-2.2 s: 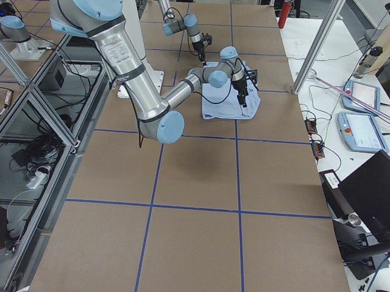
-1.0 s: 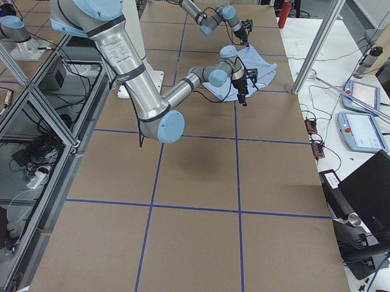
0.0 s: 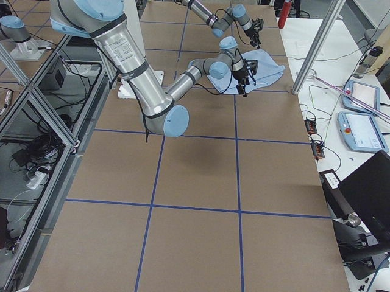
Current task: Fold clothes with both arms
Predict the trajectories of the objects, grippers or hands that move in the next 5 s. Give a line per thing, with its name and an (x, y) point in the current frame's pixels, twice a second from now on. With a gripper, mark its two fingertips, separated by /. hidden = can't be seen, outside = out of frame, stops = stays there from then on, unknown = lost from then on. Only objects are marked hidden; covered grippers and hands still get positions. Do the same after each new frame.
light blue shirt: (247, 72) (247, 72) (247, 72) (247, 72) (247, 72) (247, 72) (242, 76) (235, 82) (228, 86) (222, 88) (216, 89)
robot's right gripper: (248, 86)/(245, 97) (246, 80)/(241, 89) (238, 86)/(233, 92) (233, 89)/(229, 94) (232, 90)/(229, 95) (231, 91)/(229, 94) (230, 91)/(230, 91) (219, 95)/(219, 95) (194, 96)/(194, 96) (184, 98)/(183, 100) (181, 88)/(179, 98)

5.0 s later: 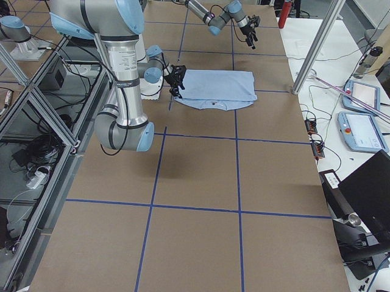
robot's right gripper: (182, 89)/(180, 98) (175, 87)/(175, 96) (175, 90)/(176, 93) (175, 90)/(176, 93) (176, 92)/(178, 94) (177, 92)/(178, 94) (178, 93)/(178, 93) (180, 89)/(180, 89) (179, 97)/(179, 97) (170, 101)/(170, 101) (175, 98)/(174, 102)

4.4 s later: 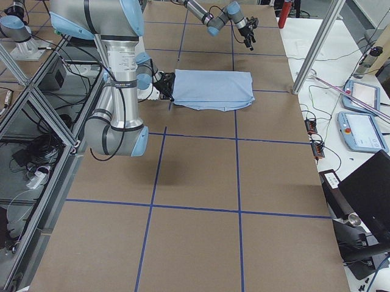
robot's left gripper: (254, 44)/(252, 51) (254, 44)/(251, 51) (254, 44)/(251, 51) (254, 44)/(251, 51) (253, 43)/(251, 50) (253, 43)/(251, 50) (253, 44)/(250, 50) (252, 44)/(250, 51) (252, 45)/(250, 51) (252, 45)/(249, 52) (245, 46)/(243, 51)
robot's right gripper: (171, 101)/(171, 101) (173, 100)/(172, 102) (180, 91)/(178, 100) (181, 94)/(181, 102) (185, 98)/(186, 101) (187, 99)/(187, 100) (187, 99)/(187, 99) (187, 103)/(187, 103) (186, 106)/(186, 106) (190, 99)/(189, 106) (195, 88)/(193, 100)

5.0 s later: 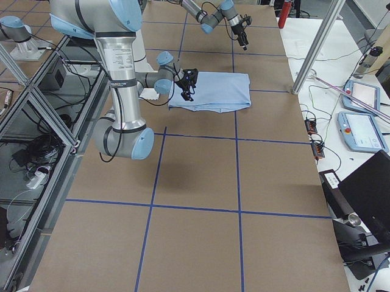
robot's left gripper: (247, 46)/(245, 51) (215, 48)/(214, 50) (190, 58)/(192, 58) (179, 66)/(182, 67) (176, 72)/(179, 74) (176, 72)/(178, 73) (174, 71)/(176, 73) (172, 72)/(175, 74) (173, 73)/(175, 75) stops

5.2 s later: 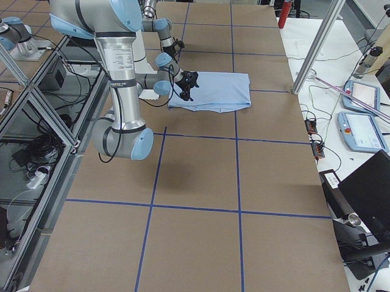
robot's left gripper: (176, 73)/(177, 74) (176, 74)/(176, 74) (176, 74)/(176, 74) (176, 74)/(176, 74) (176, 74)/(176, 74) (176, 74)/(176, 74) (176, 74)/(176, 74) (176, 74)/(176, 74) (176, 74)/(176, 74) (176, 72)/(176, 72) (174, 59)/(174, 59)
robot's right gripper: (198, 88)/(193, 101) (193, 94)/(187, 104) (189, 99)/(183, 108) (188, 101)/(182, 109) (188, 102)/(183, 109) (188, 101)/(183, 108) (188, 101)/(183, 108) (188, 102)/(185, 107) (187, 104)/(187, 104) (188, 100)/(187, 101) (183, 89)/(182, 89)

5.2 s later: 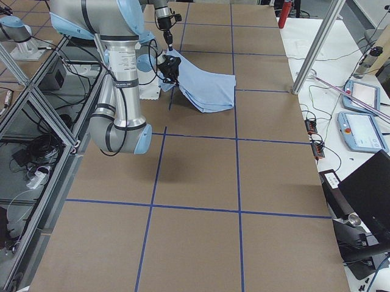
light blue shirt: (201, 84) (205, 86) (209, 88) (212, 90) (215, 91) (217, 91) stops
robot's left gripper: (171, 52)/(172, 52) (177, 49)/(177, 49) (191, 52)/(191, 52) (206, 57)/(206, 57) (221, 64)/(221, 65) (232, 71)/(232, 71) (233, 75)/(233, 75) (233, 69)/(233, 74) (234, 63)/(234, 68) stops
robot's right gripper: (179, 85)/(179, 86) (185, 92)/(185, 92) (198, 94)/(198, 95) (210, 99)/(210, 99) (215, 106)/(215, 107) (216, 107)/(215, 107) (218, 103)/(217, 105) (224, 95)/(220, 102) (217, 88)/(216, 97) (211, 88)/(215, 94) (208, 90)/(212, 94)

